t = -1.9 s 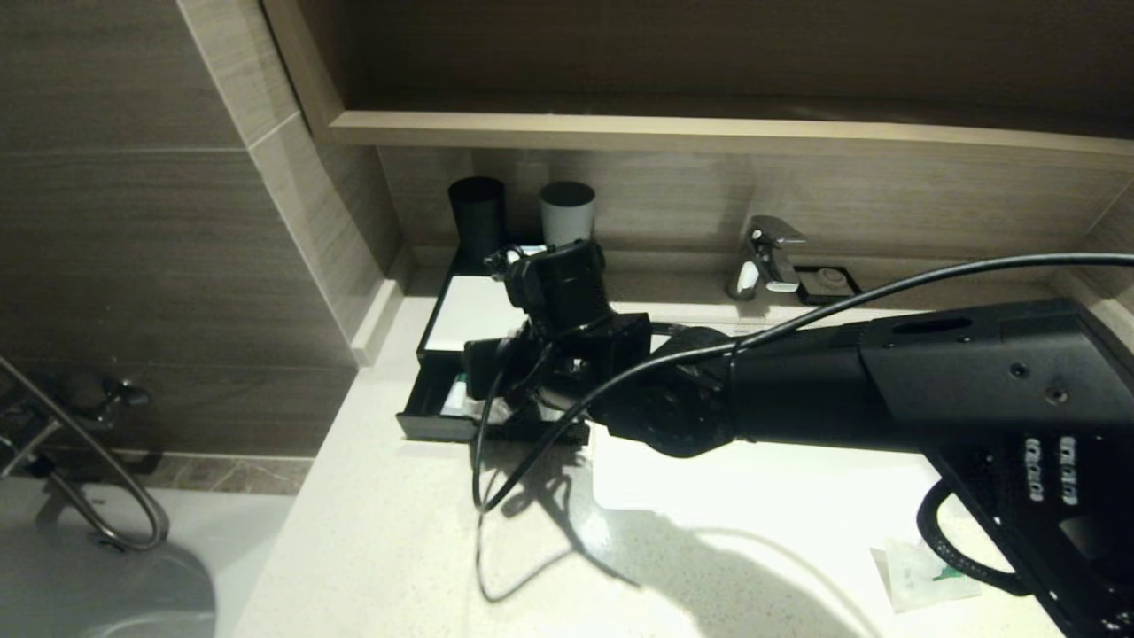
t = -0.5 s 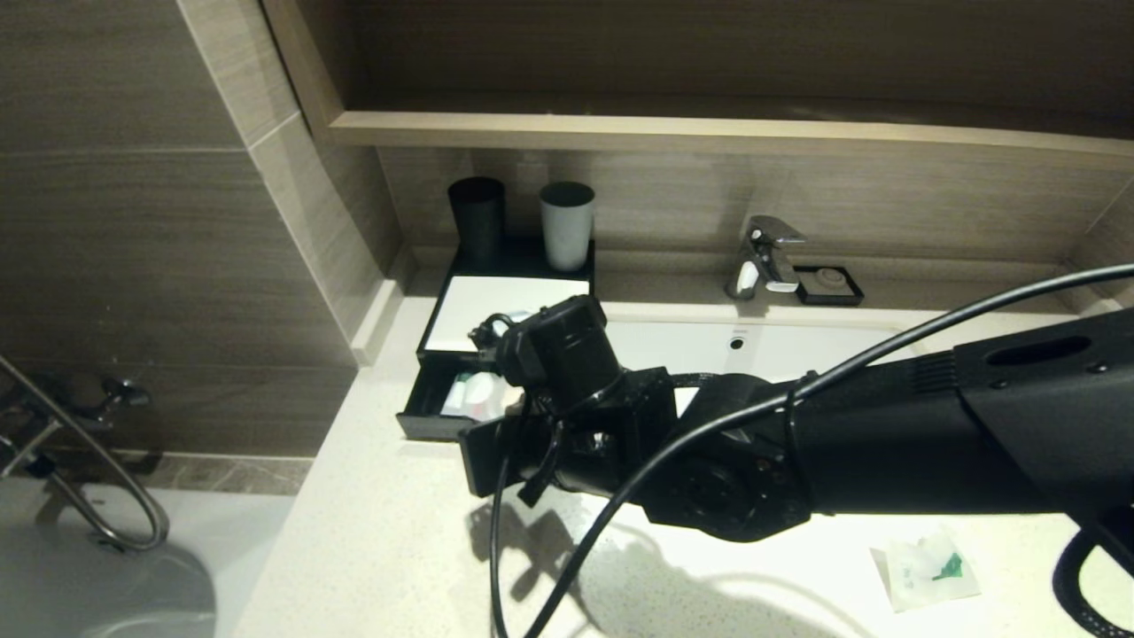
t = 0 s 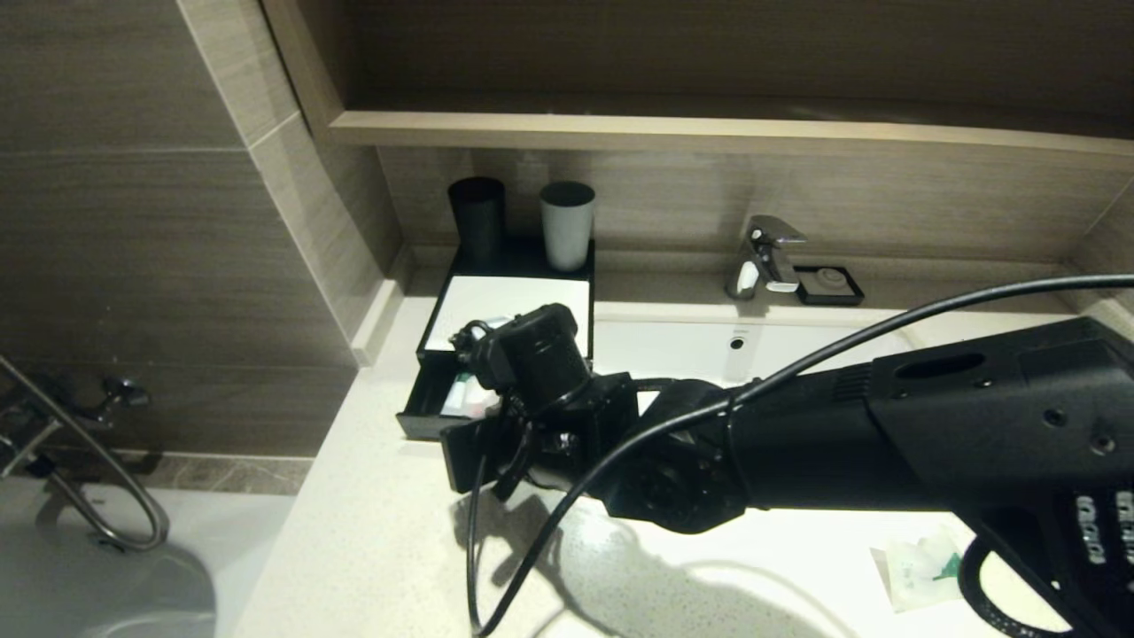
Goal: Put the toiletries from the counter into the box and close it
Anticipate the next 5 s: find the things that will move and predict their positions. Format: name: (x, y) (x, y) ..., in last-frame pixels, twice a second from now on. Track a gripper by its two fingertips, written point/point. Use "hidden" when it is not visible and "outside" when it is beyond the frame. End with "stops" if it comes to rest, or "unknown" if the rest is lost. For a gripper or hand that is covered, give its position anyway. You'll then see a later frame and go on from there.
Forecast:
robot's right gripper: (467, 449)/(471, 448) (466, 449)/(469, 447) (472, 433)/(475, 432) (479, 417)/(482, 416) (474, 406)/(477, 405) (469, 402)/(472, 401) (464, 370)/(467, 370) (504, 352)/(506, 351) (622, 384)/(625, 384) (806, 421)/(809, 420) (1011, 520)/(1016, 520)

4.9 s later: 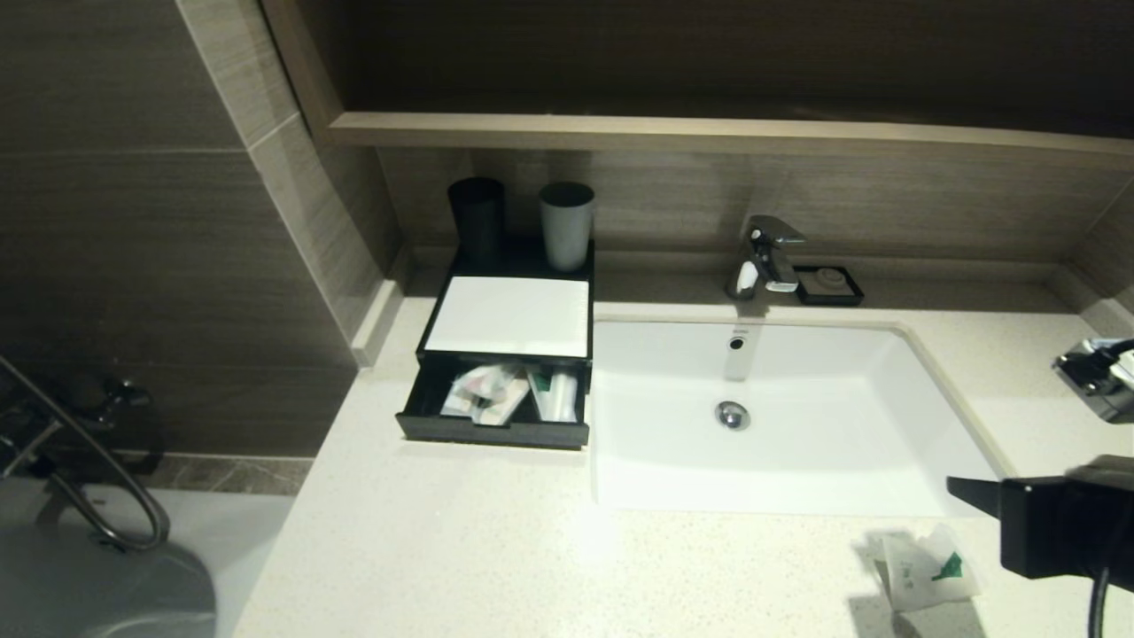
white sachet with green print: (925, 571) (925, 571) (925, 571) (925, 571) (925, 571) (925, 571) (925, 571) (925, 571) (926, 558) (919, 511) (877, 446)
robot's right gripper: (960, 484)/(964, 483) (1050, 610)/(1111, 607) (994, 629)/(1095, 620) (918, 583)/(1027, 580) (908, 584)/(1019, 586) (896, 583)/(1006, 586) (893, 582)/(1001, 589) (897, 568)/(968, 574) (931, 566)/(935, 566) (930, 521)/(933, 522) (879, 450)/(882, 450)

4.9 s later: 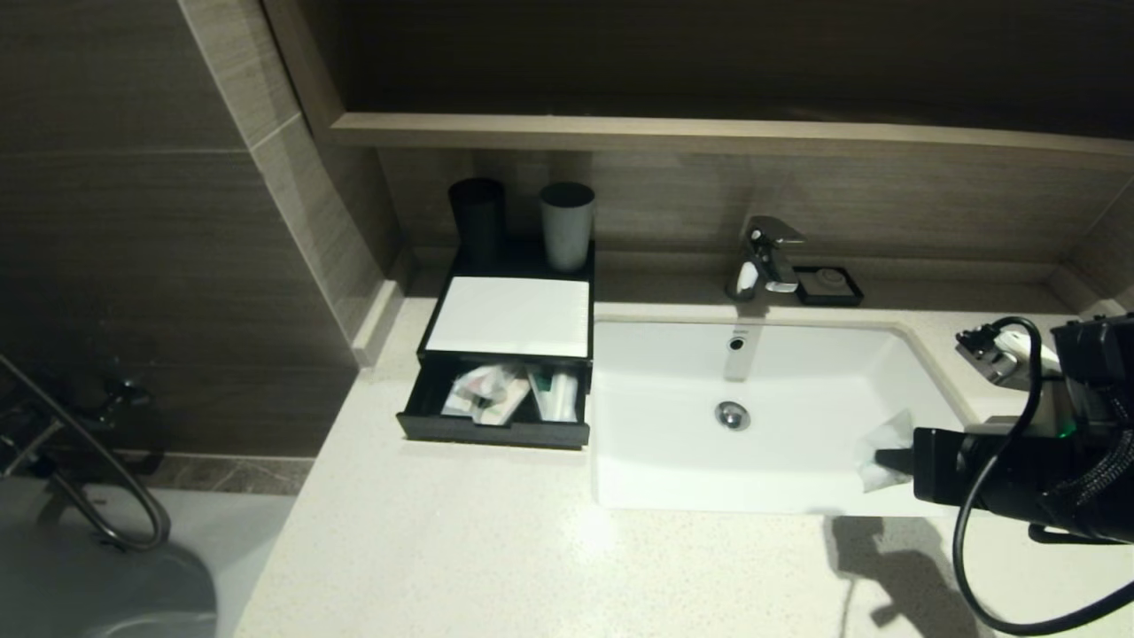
white sachet with green print: (890, 454) (797, 395) (707, 350) (629, 338) (588, 354) (570, 358) (561, 369) (555, 380) (552, 387) stops
robot's right gripper: (890, 459)/(893, 460) (791, 396)/(794, 397) (703, 349)/(706, 350) (624, 341)/(627, 341) (584, 359)/(587, 359) (570, 367)/(573, 367) (559, 375)/(562, 375) (551, 387)/(553, 387) (547, 400)/(550, 400) (547, 409)/(549, 409) (545, 416)/(548, 415)

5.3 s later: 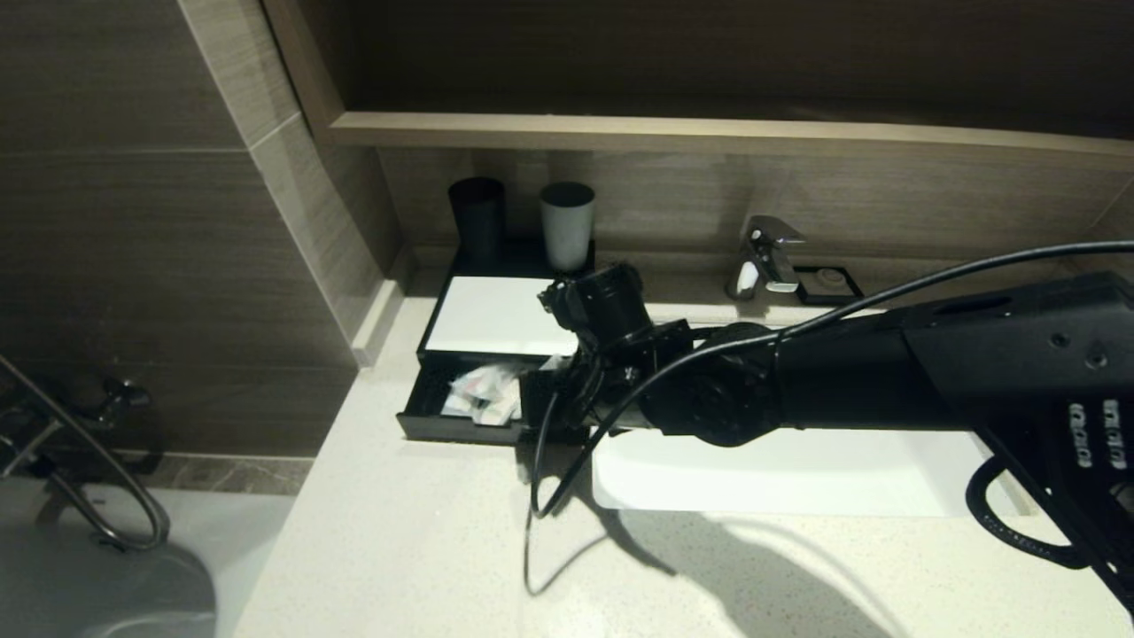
white sachet with green print: (544, 388) (529, 385) (521, 386) (521, 385) (521, 384) (521, 383) (521, 388) stops
robot's right gripper: (538, 406)/(541, 406) (522, 396)/(525, 395) (514, 401)/(517, 400) (511, 404)/(514, 404) (517, 397)/(520, 397) (523, 395)/(527, 394) (498, 393)/(548, 386) (490, 370)/(562, 363) (497, 358)/(561, 353) (527, 354)/(530, 354) (524, 358)/(527, 358)

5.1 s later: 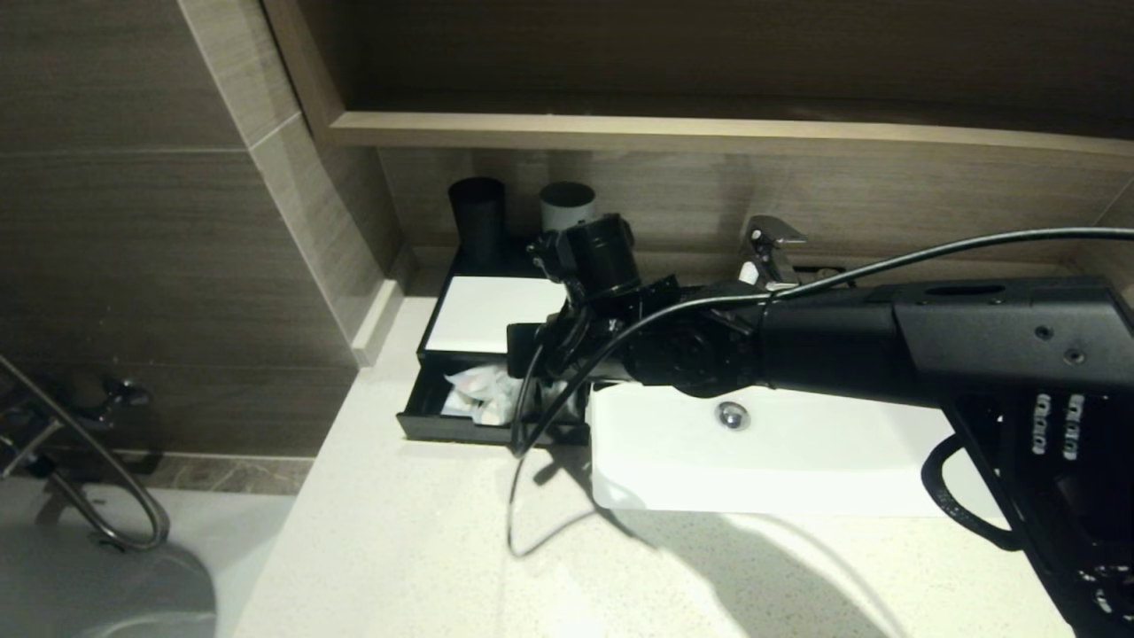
robot's right gripper: (524, 359)/(527, 358) (526, 367)/(529, 366) (529, 382)/(532, 381) (532, 390)/(535, 389) (528, 380)/(531, 380) (532, 378)/(535, 378) (530, 396)/(533, 395) (527, 400)/(530, 399) (527, 403)/(530, 402) (522, 404)/(525, 403) (514, 401)/(517, 400)

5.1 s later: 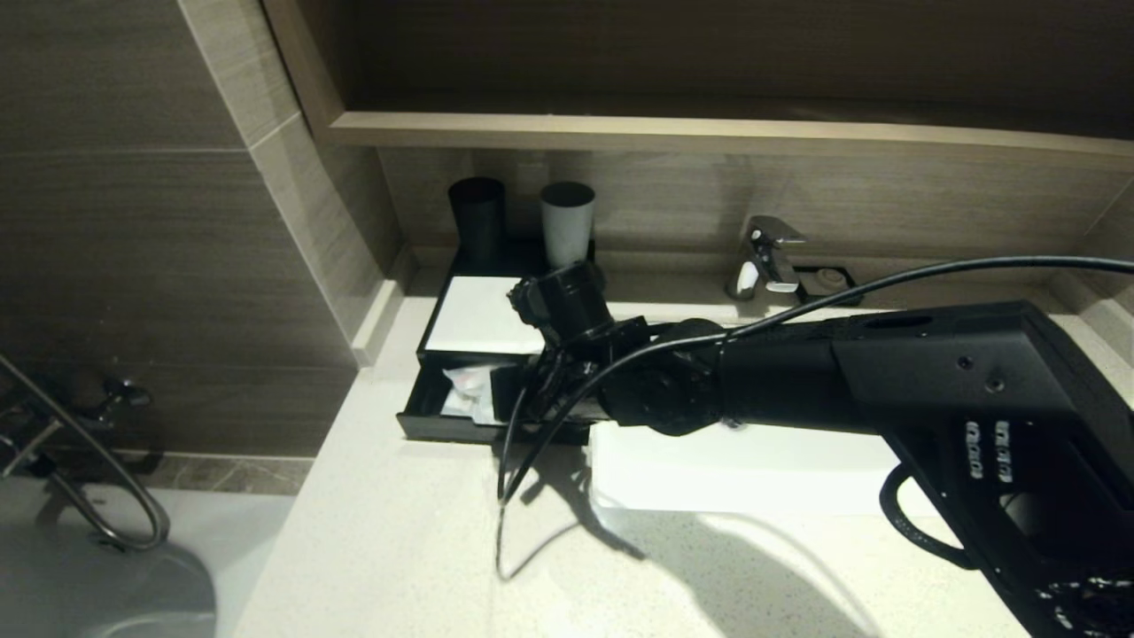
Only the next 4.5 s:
robot's right gripper: (513, 400)/(516, 400) (515, 398)/(517, 398) (523, 391)/(526, 391) (522, 381)/(524, 381) (522, 367)/(525, 367) (523, 397)/(526, 397) (526, 420)/(529, 419) (523, 438)/(526, 437) (525, 456)/(528, 455) (523, 458)/(525, 457)

